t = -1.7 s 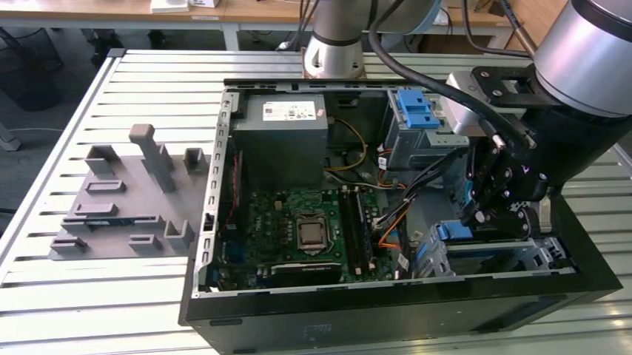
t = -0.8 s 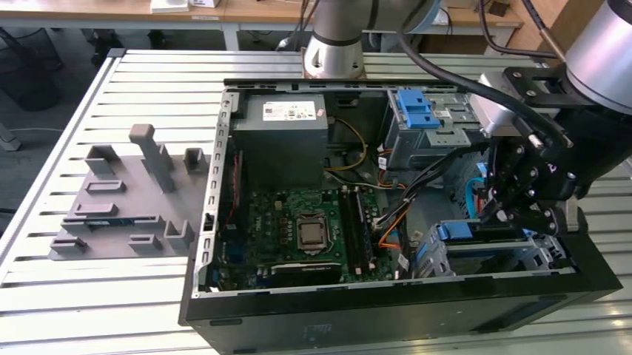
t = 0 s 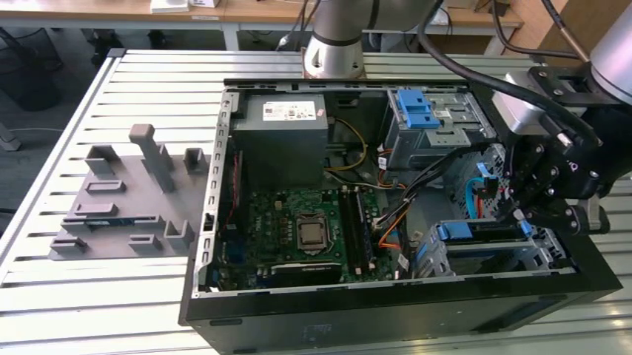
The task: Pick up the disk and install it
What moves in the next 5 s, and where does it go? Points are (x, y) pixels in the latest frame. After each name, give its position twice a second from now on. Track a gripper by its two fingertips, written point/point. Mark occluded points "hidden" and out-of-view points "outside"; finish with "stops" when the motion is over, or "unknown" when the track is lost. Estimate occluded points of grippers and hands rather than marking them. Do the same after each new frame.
gripper: (507, 218)/(507, 218) (510, 213)/(510, 214) (518, 209)/(518, 210) (519, 205)/(519, 206) (518, 199)/(518, 199) (517, 194)/(517, 194) (517, 194)/(517, 194) (517, 194)/(517, 194) (517, 194)/(517, 194) (514, 191)/(514, 191) (510, 187)/(513, 193)

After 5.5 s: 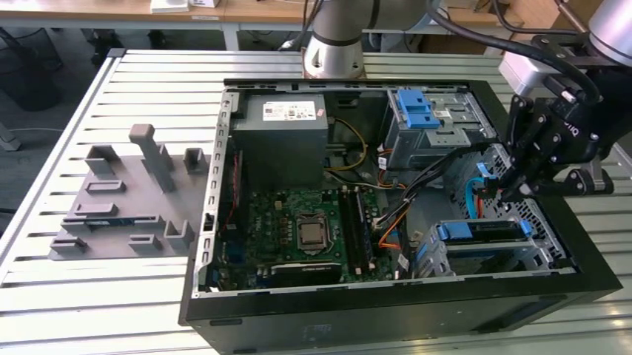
gripper: (507, 187)/(513, 197) (506, 189)/(511, 199) (505, 190)/(511, 200) (506, 192)/(508, 196) (504, 194)/(507, 198) (500, 199)/(502, 204) (497, 202)/(499, 207) (499, 208)/(501, 212) (499, 211)/(501, 215) stops

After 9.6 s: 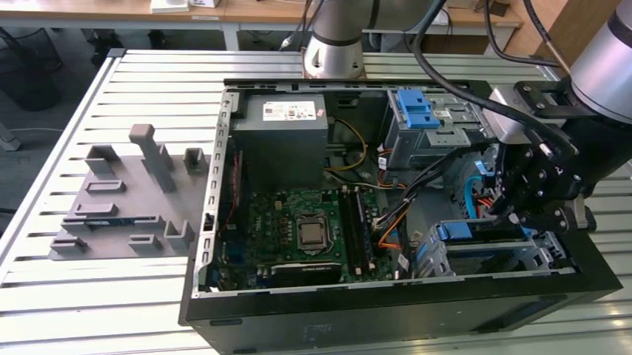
gripper: (499, 213)/(504, 223) (501, 218)/(502, 218) (502, 218)/(502, 218) (502, 217)/(502, 218) (502, 217)/(502, 218) (498, 217)/(499, 218) (499, 215)/(499, 216) (500, 213)/(500, 213) (488, 213)/(489, 214) (488, 211)/(488, 212) (491, 207)/(491, 208)

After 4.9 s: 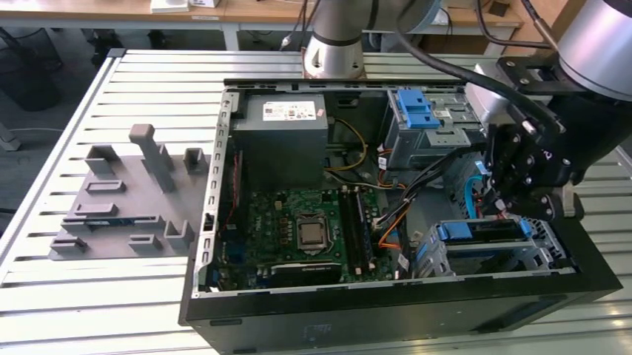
gripper: (490, 208)/(490, 209) (494, 203)/(494, 204) (496, 198)/(496, 199) (495, 193)/(496, 193) (494, 188)/(494, 188) (492, 181)/(493, 181) (488, 172)/(488, 172) (486, 174)/(486, 174) (485, 177)/(485, 177) stops

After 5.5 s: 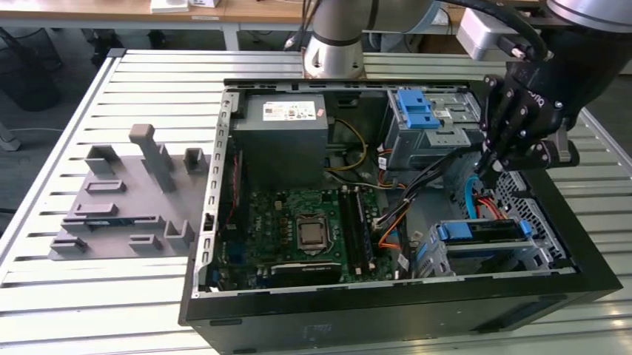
gripper: (485, 172)/(487, 177) (484, 171)/(487, 176) (483, 171)/(489, 181) (484, 176)/(490, 186) (484, 182)/(490, 192) (481, 186)/(487, 196) (478, 182)/(480, 186) (475, 181)/(477, 185) (476, 189)/(478, 193) (478, 200)/(480, 204) (479, 201)/(481, 205)

